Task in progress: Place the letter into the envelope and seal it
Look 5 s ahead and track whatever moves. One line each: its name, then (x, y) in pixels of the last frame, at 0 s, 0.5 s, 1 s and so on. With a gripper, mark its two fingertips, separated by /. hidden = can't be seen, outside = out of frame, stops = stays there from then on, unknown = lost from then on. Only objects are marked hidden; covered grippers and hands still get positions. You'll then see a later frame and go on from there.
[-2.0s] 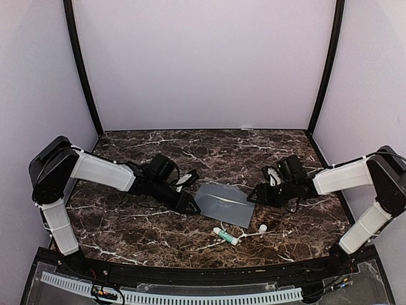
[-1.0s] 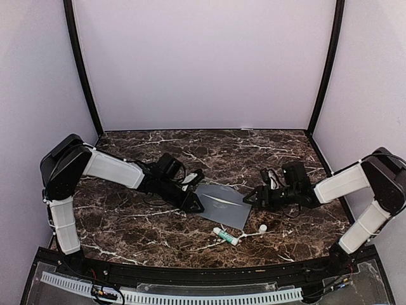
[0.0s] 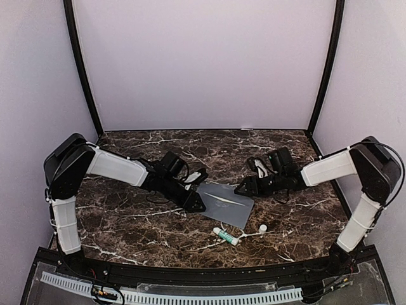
robot's left gripper: (199, 207)/(204, 209) (199, 207)/(204, 209) (199, 207)/(204, 209) (199, 207)/(204, 209) (198, 206)/(203, 209) (198, 206)/(203, 209) (198, 206)/(203, 209) (199, 206)/(204, 208) (208, 186)/(212, 188) (211, 198)/(215, 199) (211, 197)/(214, 198)
robot's right gripper: (236, 191)/(246, 192) (231, 191)/(241, 192) (230, 187)/(240, 187) (228, 191)/(235, 192) (225, 195)/(231, 196) (222, 204)/(228, 204) (219, 209)/(225, 209) (218, 209)/(223, 210) (218, 209)/(223, 210) (218, 209)/(223, 210) (221, 200)/(223, 200)

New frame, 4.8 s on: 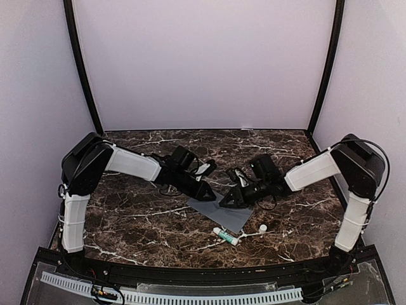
green and white glue stick: (226, 236) (226, 236) (226, 236) (226, 236) (226, 236) (226, 236) (226, 236) (226, 236) (226, 236) (224, 238) (209, 249)
robot's right gripper: (220, 205)/(224, 205) (219, 201)/(219, 201) (217, 205)/(217, 205) (222, 207)/(222, 207) (221, 206)/(221, 206) (217, 201)/(217, 201) (228, 208)/(228, 208) (219, 201)/(219, 201) (218, 202)/(218, 202) (219, 207)/(219, 207) (217, 208)/(217, 208)

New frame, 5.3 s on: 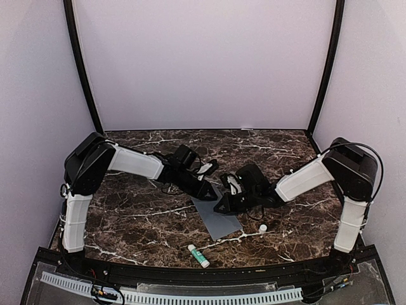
green and white glue stick: (199, 256) (191, 261) (183, 266) (176, 271) stops
robot's left gripper: (213, 197)/(215, 198) (212, 195)/(218, 198) (187, 155)/(195, 156) (148, 145)/(158, 145) (172, 175)/(178, 176) (206, 189)/(211, 190) (216, 197)/(219, 198) (217, 205)/(218, 206) (217, 206)/(217, 206) (217, 206)/(217, 206) (214, 209)/(214, 209)
robot's right gripper: (215, 210)/(215, 210) (218, 205)/(224, 205) (228, 192)/(242, 189) (228, 210)/(239, 207) (227, 207)/(230, 206) (219, 209)/(221, 209) (219, 211)/(221, 211) (221, 214)/(223, 213) (225, 216)/(227, 216) (220, 209)/(220, 209) (221, 210)/(221, 210)

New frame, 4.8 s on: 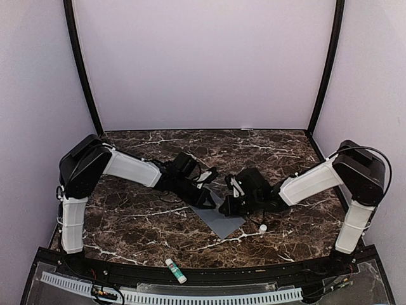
robot's left gripper: (214, 207)/(215, 207) (215, 212)/(215, 212) (215, 212)/(215, 212) (214, 212)/(215, 212) (215, 212)/(215, 212) (214, 201)/(215, 202) (209, 205)/(209, 205) stops

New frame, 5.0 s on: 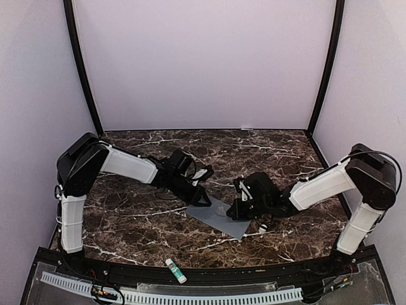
green and white glue stick: (176, 271) (176, 271) (176, 271) (176, 271) hidden hidden hidden (207, 199) (207, 195) (206, 191) (205, 191)
robot's left gripper: (208, 204)/(209, 204) (187, 153)/(194, 154) (140, 156)/(151, 156) (140, 158)/(151, 159) (139, 157)/(150, 157) (140, 157)/(151, 157) (138, 156)/(149, 157) (159, 160)/(162, 161) (196, 174)/(195, 177) (208, 177)/(208, 180) (211, 177)/(210, 179)
robot's right gripper: (227, 213)/(228, 213) (224, 198)/(234, 195) (194, 243)/(207, 232) (165, 267)/(181, 254) (168, 272)/(182, 260) (171, 272)/(180, 263) (182, 264)/(188, 260) (201, 204)/(206, 202) (208, 180)/(211, 178) (202, 187)/(205, 185) (200, 188)/(202, 186)

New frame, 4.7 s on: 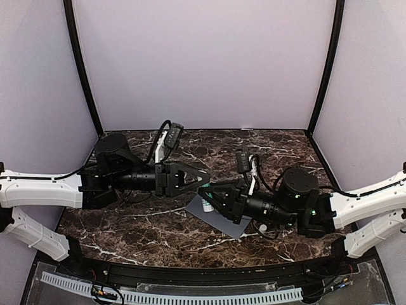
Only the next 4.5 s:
green and white glue stick: (206, 191) (205, 191) (205, 191) (203, 181) (203, 182) (204, 184) (205, 178) (200, 172) (194, 174) (193, 170)
robot's left gripper: (209, 176)/(209, 179) (211, 177)/(210, 178) (212, 177)/(212, 178) (206, 163)/(206, 164) (207, 165)/(207, 166) (209, 168)/(208, 169) (212, 175)/(210, 177) (207, 169)/(208, 170) (196, 170)/(200, 170) (198, 164)/(200, 164)
robot's right gripper: (200, 189)/(203, 187) (200, 188)/(202, 186) (200, 188)/(205, 184) (202, 202)/(207, 193) (200, 203)/(203, 197) (200, 198)/(202, 195) (201, 193)/(203, 191) (195, 187)/(198, 185) (188, 185)/(194, 184) (198, 188)/(215, 182)

